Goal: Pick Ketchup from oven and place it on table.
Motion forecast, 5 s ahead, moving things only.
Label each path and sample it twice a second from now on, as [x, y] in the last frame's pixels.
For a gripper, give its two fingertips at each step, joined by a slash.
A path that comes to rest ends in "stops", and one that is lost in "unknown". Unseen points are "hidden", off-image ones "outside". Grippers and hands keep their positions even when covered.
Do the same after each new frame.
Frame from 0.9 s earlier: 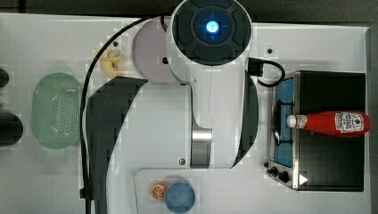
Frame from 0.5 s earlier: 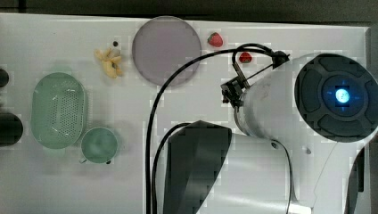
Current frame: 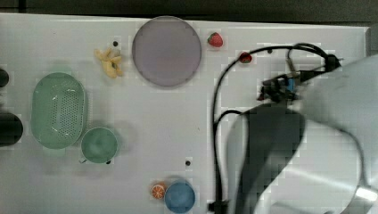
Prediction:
red ketchup bottle: hidden [333, 123] [333, 123] [331, 121] [323, 119] [317, 114] [258, 76] hidden hidden [193, 123] hidden
gripper: [290, 136]/[274, 98] [329, 133]/[323, 97] [371, 150]/[372, 116] [357, 148]/[361, 118] [351, 139]/[353, 115] [352, 132]/[352, 106] [316, 81]/[311, 50] [200, 87]/[186, 68] [213, 120]/[201, 104] [203, 123]/[192, 109] [206, 119]/[190, 99]

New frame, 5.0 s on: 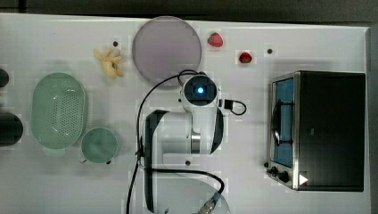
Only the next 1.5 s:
gripper: [206, 121]/[190, 102] [213, 102]/[194, 78] [215, 76]/[188, 41] [226, 83]/[202, 50]

